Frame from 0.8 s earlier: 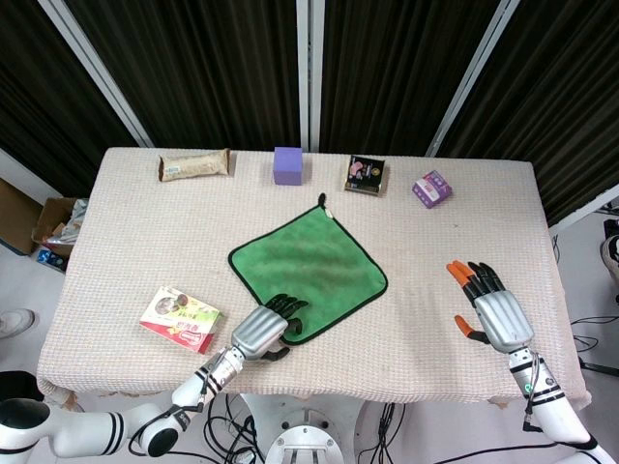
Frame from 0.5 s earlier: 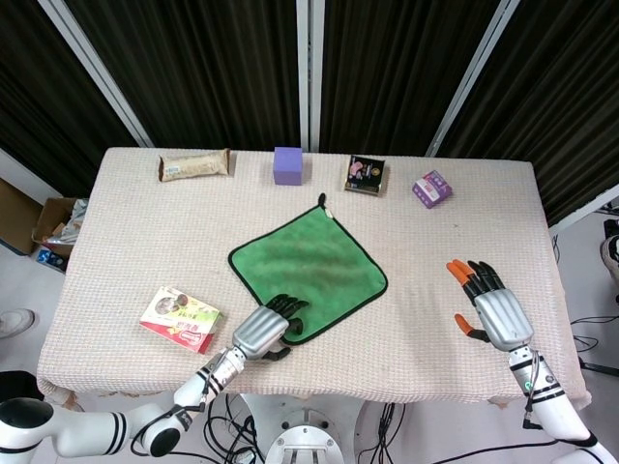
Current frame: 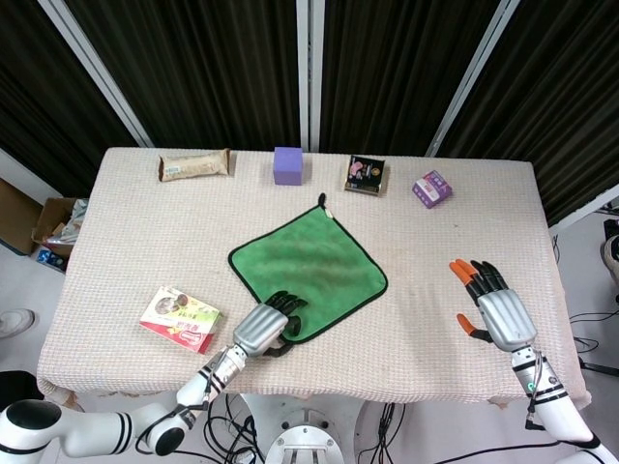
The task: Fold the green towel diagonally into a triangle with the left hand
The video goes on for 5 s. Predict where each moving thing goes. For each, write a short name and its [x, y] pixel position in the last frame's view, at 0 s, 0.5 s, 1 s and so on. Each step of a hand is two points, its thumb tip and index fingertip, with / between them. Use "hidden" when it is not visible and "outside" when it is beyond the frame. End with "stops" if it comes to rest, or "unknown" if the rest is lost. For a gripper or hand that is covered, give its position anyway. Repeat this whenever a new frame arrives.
left robot hand: [291, 343]/[295, 333] [291, 339]/[292, 334] [292, 334]/[294, 329] [296, 315]/[299, 310] [310, 259]/[314, 252] [322, 234]/[326, 227] [327, 227]/[331, 221] [323, 216]/[329, 203] [331, 268]/[347, 252] [346, 319]/[367, 304] [373, 309]/[378, 299]
right robot hand: [459, 315]/[452, 264] [459, 315]/[452, 264] [461, 315]/[453, 263] [464, 314]/[457, 262] [470, 311]/[464, 259] [472, 307]/[467, 253] [475, 303]/[470, 249] [473, 303]/[468, 249] [472, 307]/[467, 253] [472, 311]/[466, 257] [473, 312]/[467, 258]

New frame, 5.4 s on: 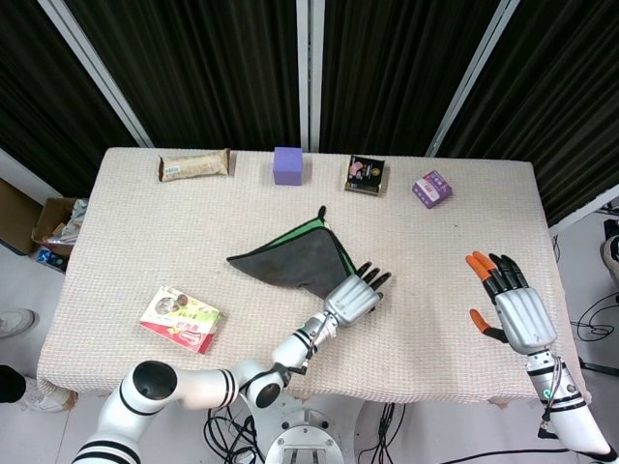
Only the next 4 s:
green towel with grey underside: [309, 264] [316, 268] [322, 272] [311, 269] [301, 266] stops
left robot hand: [373, 308]/[380, 298] [388, 311]/[394, 301] [387, 306]/[393, 296] [343, 276]/[347, 267] [288, 259]/[292, 251] [271, 258]/[277, 250] [251, 252]/[257, 238] [188, 246]/[189, 204] [109, 278]/[106, 234]
right robot hand: [473, 311]/[467, 257] [474, 311]/[469, 257] [473, 310]/[468, 256] [467, 309]/[461, 255] [463, 309]/[457, 256] [463, 309]/[457, 256] [466, 310]/[461, 256] [486, 313]/[484, 258] [515, 326]/[519, 269]

